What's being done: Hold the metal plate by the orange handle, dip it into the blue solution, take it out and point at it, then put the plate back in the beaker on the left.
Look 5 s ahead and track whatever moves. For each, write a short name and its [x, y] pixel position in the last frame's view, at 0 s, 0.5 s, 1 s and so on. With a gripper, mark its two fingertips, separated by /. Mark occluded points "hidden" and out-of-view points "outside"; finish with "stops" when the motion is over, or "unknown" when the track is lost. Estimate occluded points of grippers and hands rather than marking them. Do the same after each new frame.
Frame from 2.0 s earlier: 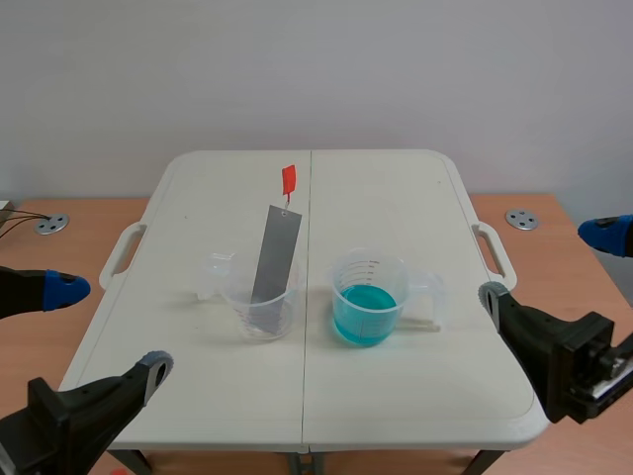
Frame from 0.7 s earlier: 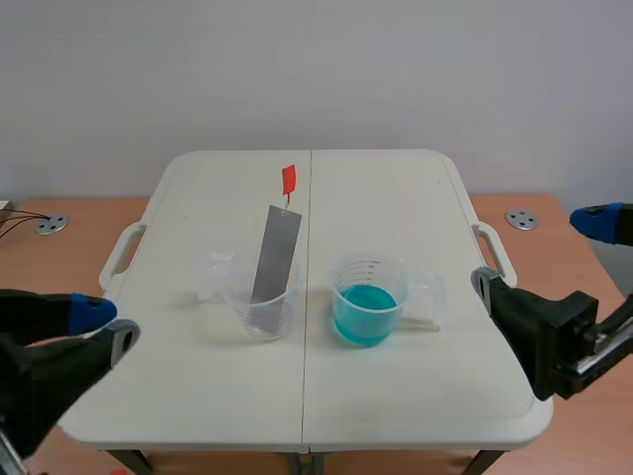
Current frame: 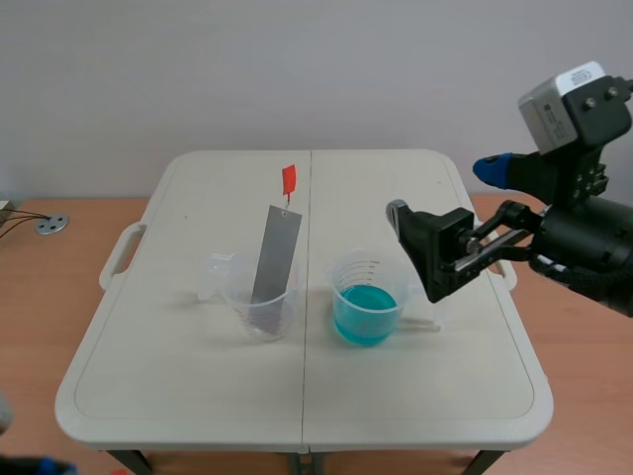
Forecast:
metal plate with orange handle: [276, 259] [276, 259] [276, 259] [276, 259] [276, 259] [272, 259] [265, 254] [263, 231] [265, 194] [268, 156] [329, 155]
robot's right gripper: [398, 208]/[477, 172] [327, 193]/[397, 173] [282, 177]/[348, 172] [242, 173]/[307, 173] [247, 174]/[292, 176] [266, 179]/[273, 179] [260, 181]/[262, 181] [236, 172]/[237, 171] [229, 140]/[231, 138] [237, 61]/[239, 59] [307, 42]/[309, 40]

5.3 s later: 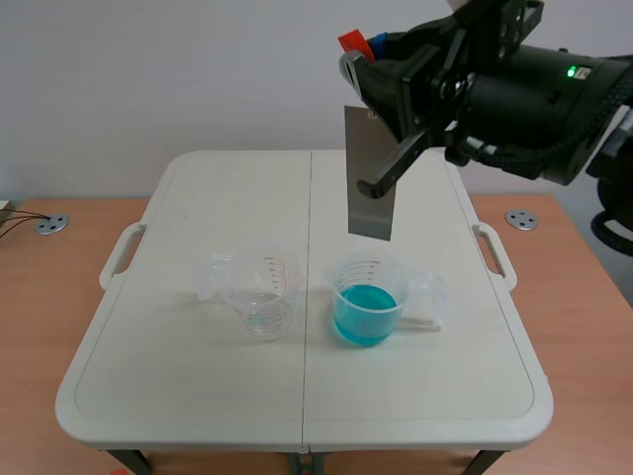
metal plate with orange handle: [369, 154] [384, 171] [392, 176] [396, 175] [399, 173] [399, 173] [399, 173] [397, 174] [394, 175] [382, 201] [381, 239]
robot's left gripper: outside outside [122, 274]/[122, 274] [244, 256]/[244, 256] [316, 263]/[316, 263] [319, 261]/[319, 261] [309, 258]/[309, 258] [88, 267]/[88, 267] outside outside outside
robot's right gripper: [353, 62]/[355, 61] [382, 83]/[384, 81] [387, 80]/[389, 78] [387, 80]/[389, 78] [387, 80]/[389, 78] [387, 80]/[389, 78] [387, 80]/[389, 78] [387, 80]/[389, 78] [384, 81]/[386, 79] [371, 122]/[373, 120] [378, 165]/[380, 164]

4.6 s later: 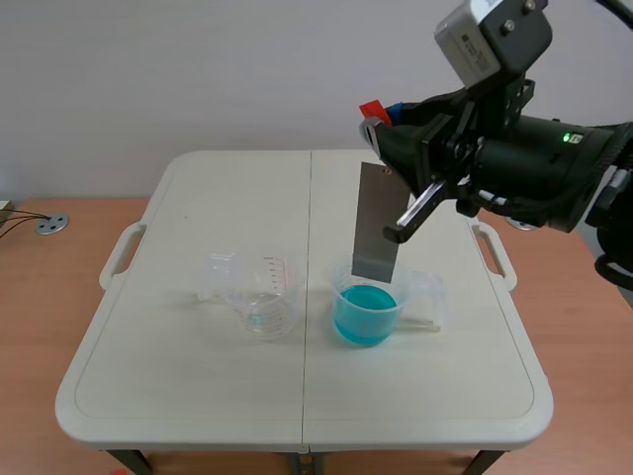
metal plate with orange handle: [380, 205] [382, 244] [381, 260] [380, 269] [380, 269] [380, 269] [380, 269] [380, 268] [377, 240] [376, 208] [370, 178]
robot's right gripper: [372, 126]/[373, 125] [375, 176]/[376, 175] [378, 205]/[379, 204] [378, 205]/[379, 204] [378, 205]/[379, 204] [378, 205]/[379, 204] [378, 205]/[379, 204] [378, 203]/[379, 202] [370, 174]/[372, 172] [367, 134]/[368, 133] [356, 93]/[358, 92]

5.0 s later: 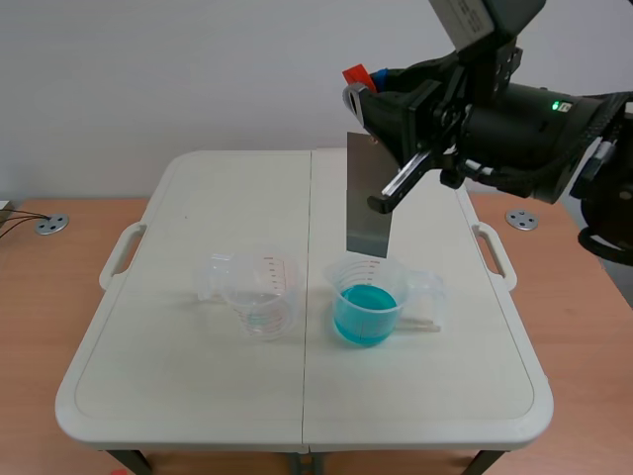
metal plate with orange handle: [370, 178] [361, 170] [369, 163] [369, 163] [368, 164] [368, 164] [368, 164] [368, 163] [367, 162] [365, 161] [354, 155]
robot's left gripper: outside outside outside outside [133, 253]/[133, 253] [247, 246]/[247, 246] [282, 242]/[282, 242] [298, 241]/[298, 241] [286, 241]/[286, 241] [78, 220]/[78, 220] outside
robot's right gripper: [356, 93]/[358, 92] [349, 77]/[351, 76] [356, 69]/[358, 67] [356, 69]/[358, 68] [356, 70]/[358, 69] [356, 70]/[358, 69] [356, 70]/[358, 69] [356, 67]/[357, 66] [355, 67]/[357, 66] [355, 66]/[357, 65] [337, 55]/[338, 54]

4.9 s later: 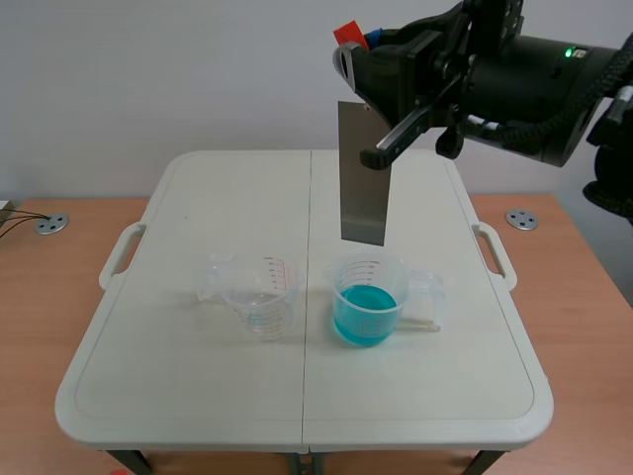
metal plate with orange handle: [363, 154] [318, 155] [273, 156] [246, 166] [244, 186] [244, 199] [245, 229] [245, 256] [242, 269] [243, 272] [247, 274]
robot's right gripper: [347, 56]/[349, 55] [276, 38]/[278, 37] [219, 50]/[221, 49] [202, 60]/[204, 58] [209, 106]/[210, 105] [209, 117]/[211, 116] [220, 150]/[222, 150] [217, 180]/[219, 180] [207, 202]/[209, 201] [209, 209]/[211, 208] [207, 211]/[213, 208]

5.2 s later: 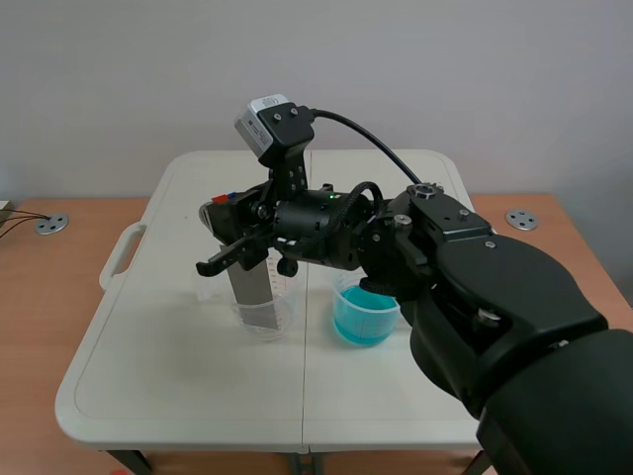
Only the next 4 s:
metal plate with orange handle: [249, 275] [252, 271] [269, 263] [280, 259] stops
robot's left gripper: outside outside outside outside outside outside outside outside/[85, 265] [33, 184]/[135, 253]
robot's right gripper: [207, 211]/[213, 208] [220, 204]/[240, 196] [247, 205]/[276, 193] [259, 208]/[299, 190] [263, 173]/[328, 153] [319, 160]/[394, 122] [378, 247]/[455, 204] [411, 314]/[499, 261] [422, 359]/[515, 294]

